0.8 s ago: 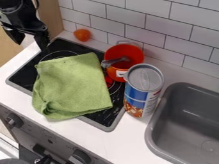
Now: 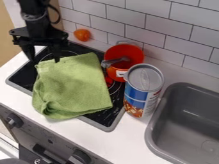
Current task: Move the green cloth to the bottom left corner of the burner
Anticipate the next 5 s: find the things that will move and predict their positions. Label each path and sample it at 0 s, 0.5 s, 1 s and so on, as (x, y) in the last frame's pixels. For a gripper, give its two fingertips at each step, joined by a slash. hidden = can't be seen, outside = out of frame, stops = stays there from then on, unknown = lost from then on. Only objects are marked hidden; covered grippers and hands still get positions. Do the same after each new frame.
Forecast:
green cloth: (71, 86) (71, 86) (71, 86) (68, 84) (56, 78) (42, 72) (35, 70) (32, 74) stops
black robot gripper: (33, 61)/(57, 62) (54, 74)/(67, 75) (68, 84)/(73, 84) (66, 86)/(71, 86) (55, 78)/(59, 79) (40, 72)/(44, 73) (32, 69)/(35, 70) (28, 73)/(31, 74) (27, 69)/(31, 70) (19, 56)/(32, 58) (8, 50)/(32, 53)

